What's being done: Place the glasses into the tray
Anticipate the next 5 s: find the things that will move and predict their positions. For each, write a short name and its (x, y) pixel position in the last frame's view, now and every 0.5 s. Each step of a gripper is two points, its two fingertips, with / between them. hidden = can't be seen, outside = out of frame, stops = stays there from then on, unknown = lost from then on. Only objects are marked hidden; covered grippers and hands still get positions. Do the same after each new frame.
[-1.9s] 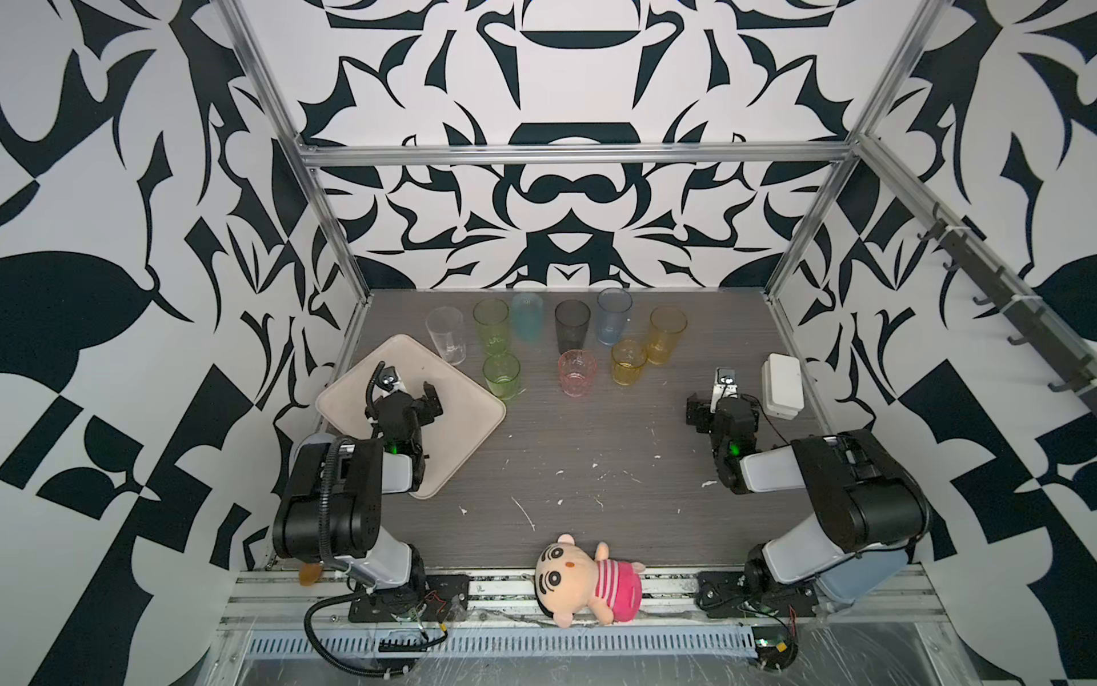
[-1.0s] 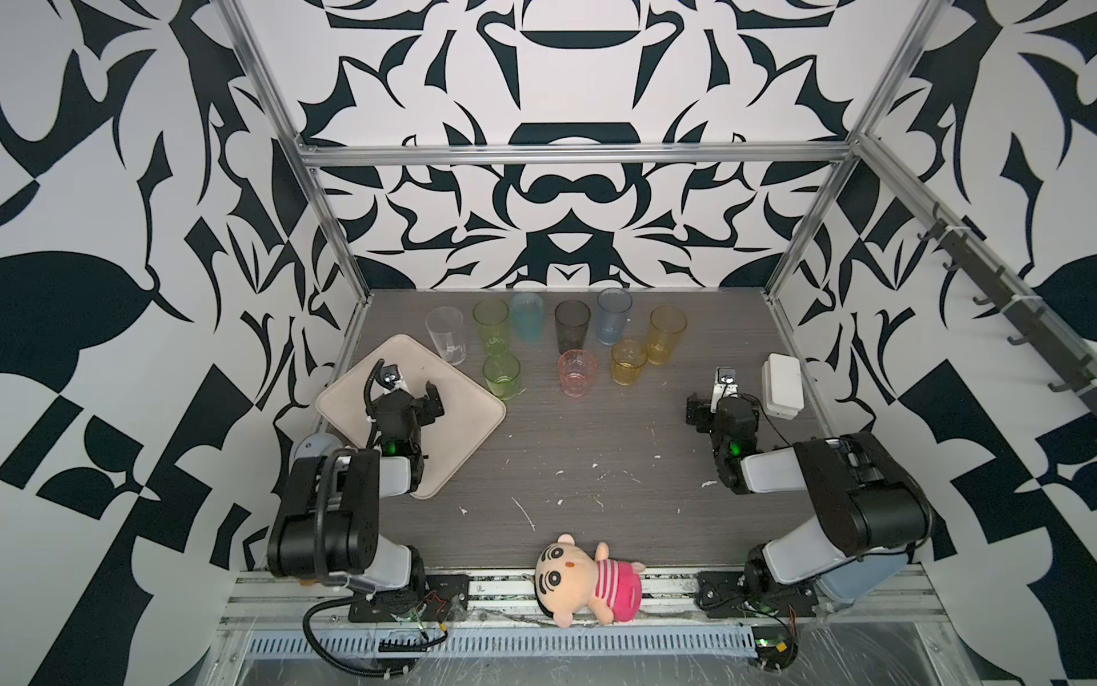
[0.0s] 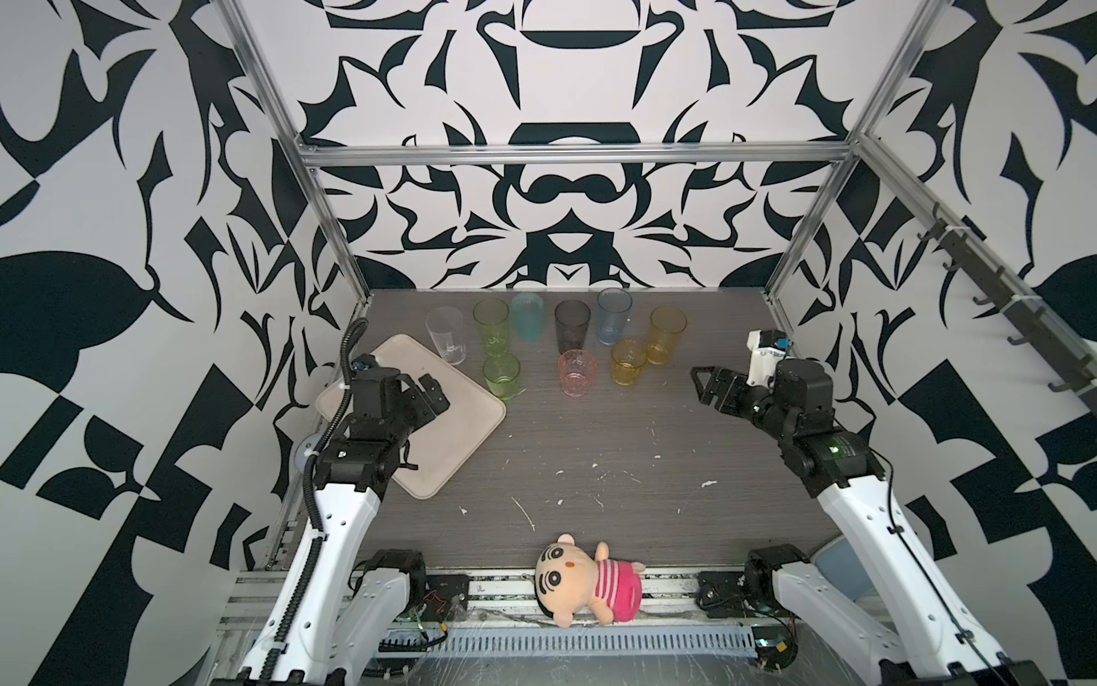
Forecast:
beige tray: (411, 415) (411, 415) (411, 415) (411, 415) (413, 418) (419, 425) (433, 430) (454, 438) (477, 445) (506, 450) (541, 446)
robot's left gripper: (395, 409)/(437, 383) (444, 452)/(486, 437) (449, 466)/(487, 453) (446, 472)/(484, 458) (453, 470)/(481, 461) (482, 469)/(497, 466) (510, 465)/(519, 465) (534, 463)/(538, 463) (560, 460)/(563, 460) (593, 463)/(595, 463) (627, 454)/(630, 454)
robot's right gripper: (694, 369)/(727, 379) (649, 419)/(679, 426) (640, 428)/(668, 434) (636, 429)/(664, 434) (633, 433)/(661, 438) (634, 435)/(661, 440) (638, 436)/(665, 441) (644, 438)/(672, 442) (655, 441)/(685, 447) (677, 436)/(710, 445) (706, 435)/(740, 449)

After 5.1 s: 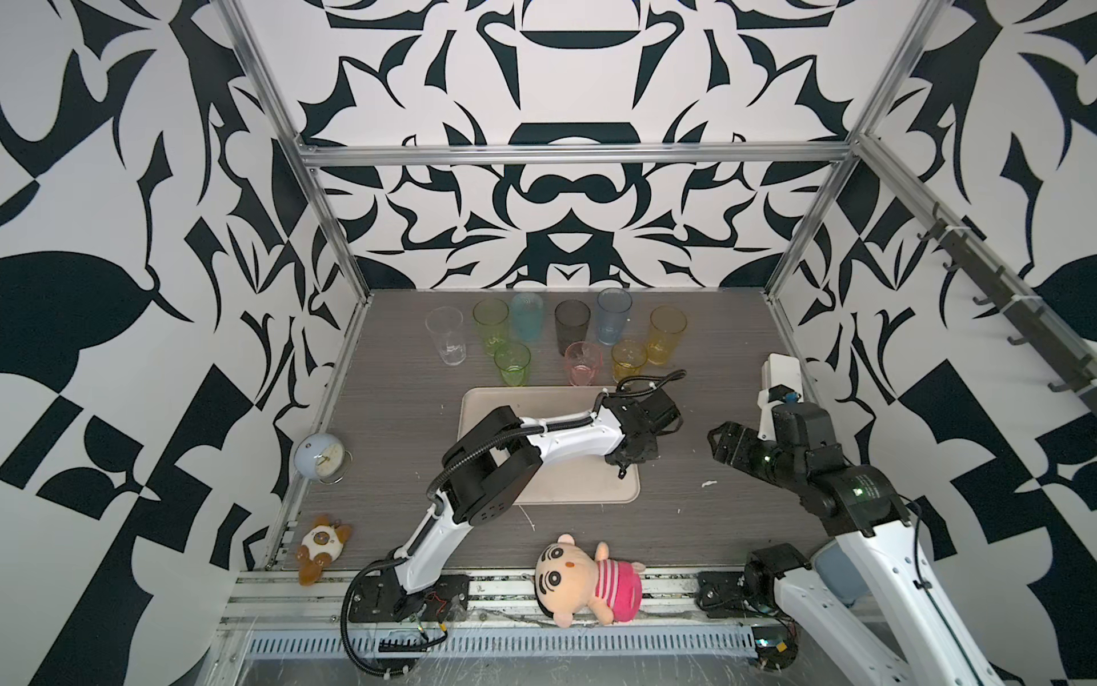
robot's left gripper: (634, 452)/(636, 452) (643, 446)/(649, 446) (627, 412)/(650, 409) (519, 356)/(546, 345) (424, 333)/(448, 318) (404, 321)/(427, 310) (412, 324)/(432, 316) (418, 330)/(432, 325) (423, 330)/(431, 327) stops
robot's right gripper: (708, 435)/(742, 450) (705, 438)/(738, 453) (699, 434)/(728, 447) (684, 420)/(708, 431) (666, 429)/(690, 440) (656, 438)/(681, 447) stops

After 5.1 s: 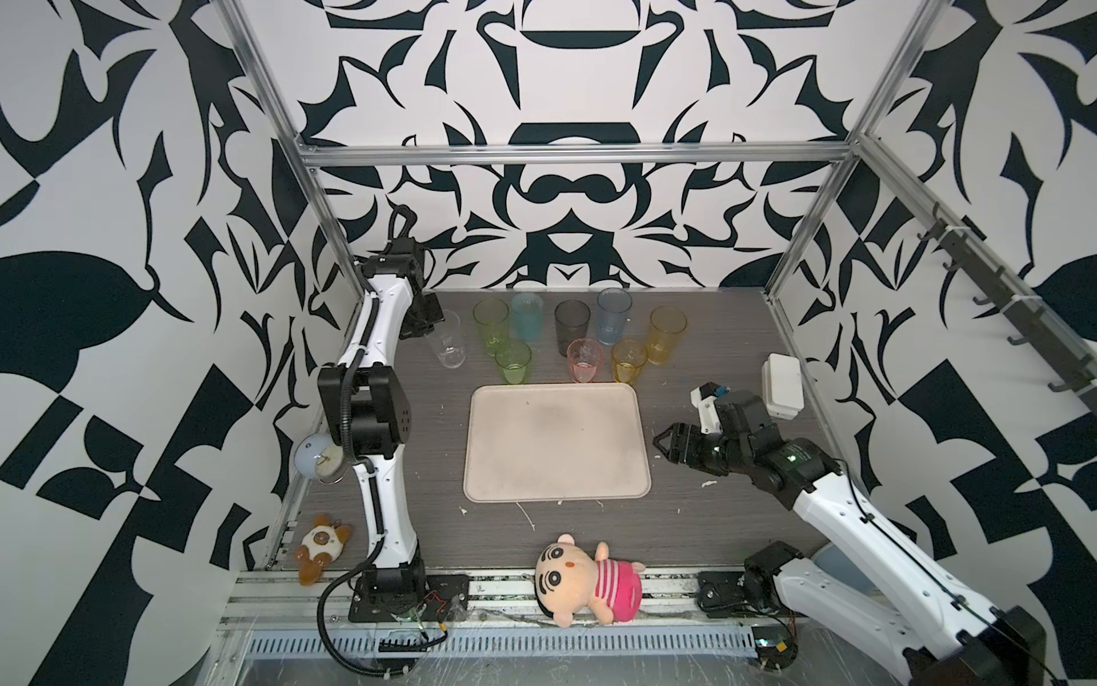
clear glass: (446, 338) (444, 335) (467, 362) (484, 384) stops
robot's left gripper: (422, 332)/(424, 331) (417, 326)/(419, 326) (442, 357)/(445, 356) (461, 379)/(463, 378) (466, 380)/(468, 380) (468, 385)/(470, 384) (467, 385)/(474, 384) (463, 379)/(479, 376) (453, 334)/(478, 330) (448, 316)/(473, 310) (456, 310)/(479, 302)

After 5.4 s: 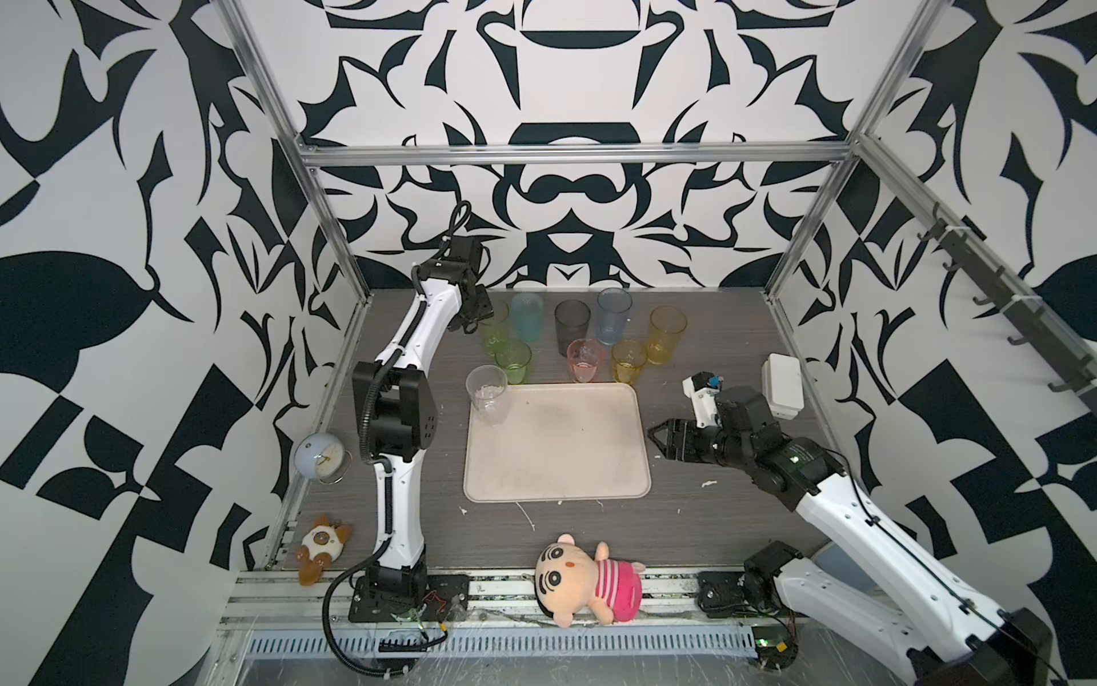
tall green glass: (492, 326) (492, 326) (492, 326) (491, 326) (483, 327) (461, 343) (446, 372) (442, 405) (454, 428) (474, 433) (481, 434)
robot's left gripper: (458, 320)/(480, 312) (465, 323)/(484, 316) (469, 324)/(482, 319) (472, 323)/(475, 322) (464, 324)/(467, 324) (435, 339)/(438, 338) (416, 359)/(420, 358) (411, 402)/(414, 401) (429, 428)/(433, 428) (449, 429)/(453, 429) (457, 428)/(460, 427)
robot's right gripper: (648, 434)/(673, 436) (654, 437)/(680, 440) (658, 439)/(685, 442) (663, 440)/(691, 443) (659, 439)/(687, 442) (647, 430)/(674, 433) (640, 423)/(665, 427) (635, 421)/(660, 424) stops

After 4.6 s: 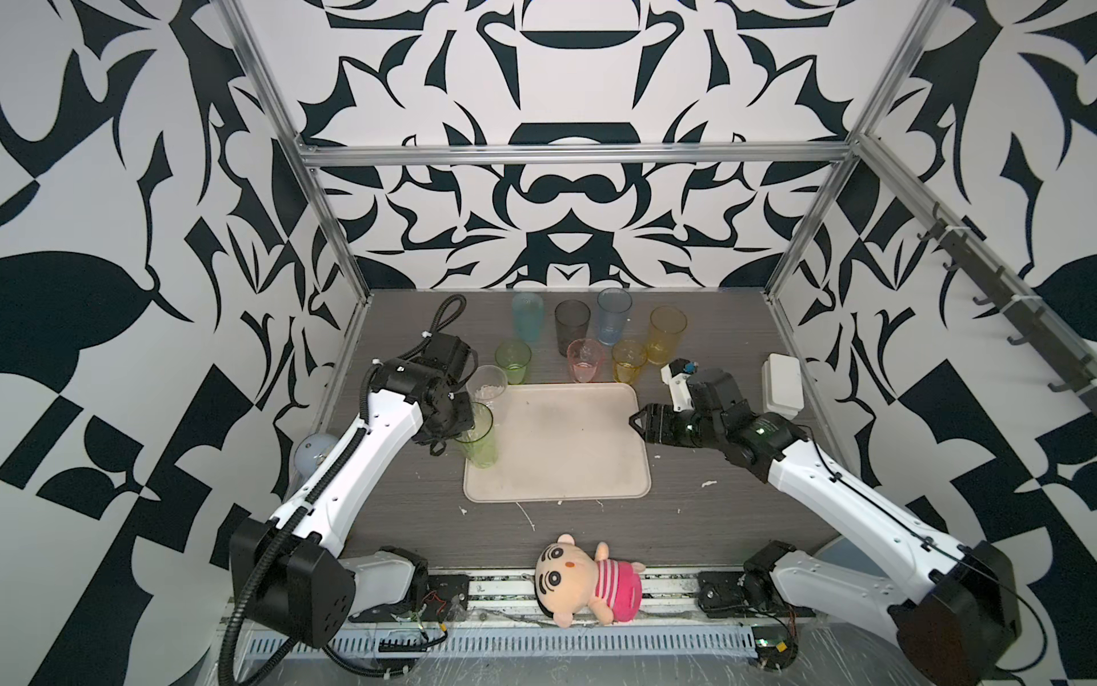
robot's left gripper: (451, 430)/(454, 429) (458, 428)/(461, 428) (463, 427)/(466, 427) (464, 423)/(467, 423) (465, 421)/(468, 420) (463, 425)/(475, 423) (460, 416)/(476, 413) (457, 386)/(477, 382) (471, 337)/(492, 332) (497, 313)/(517, 308) (523, 307)/(541, 301)
robot's right gripper: (630, 422)/(654, 425) (630, 422)/(654, 425) (630, 421)/(654, 425) (631, 421)/(655, 425) (631, 421)/(655, 424) (630, 422)/(655, 425) (632, 423)/(656, 427) (640, 421)/(664, 424) (649, 426)/(675, 428) (663, 427)/(691, 428) (669, 432)/(697, 432)

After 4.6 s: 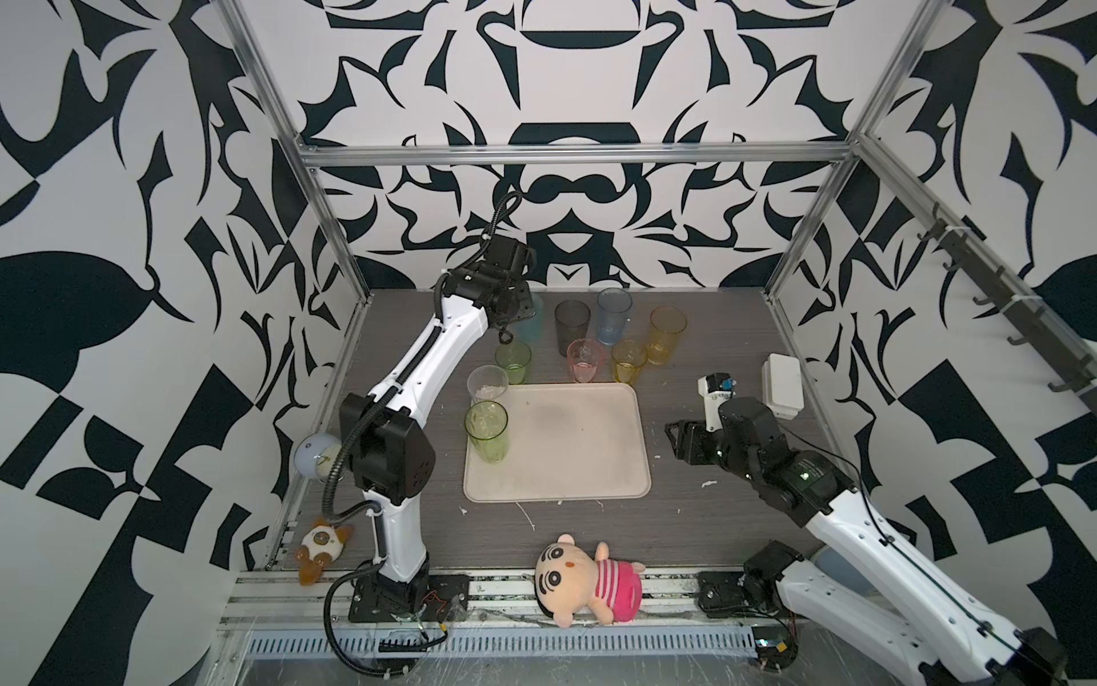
dark grey glass: (571, 326) (571, 326) (571, 326) (571, 326) (571, 326) (571, 325) (571, 313) (567, 297) (554, 314) (539, 365) (530, 427)
robot's left gripper: (503, 310)/(522, 305) (527, 308)/(545, 302) (547, 309)/(564, 304) (554, 316)/(570, 311) (552, 320)/(567, 315) (553, 319)/(563, 316) (553, 313)/(556, 312) (545, 291)/(548, 291) (528, 309)/(531, 309) (518, 359)/(522, 359) (504, 417)/(508, 417)
robot's right gripper: (665, 428)/(693, 429) (669, 433)/(697, 432) (671, 436)/(699, 436) (671, 439)/(700, 438) (672, 439)/(700, 439) (672, 440)/(701, 440) (672, 440)/(700, 440) (667, 438)/(695, 438) (662, 435)/(689, 436) (654, 430)/(678, 434) (644, 426)/(666, 432)

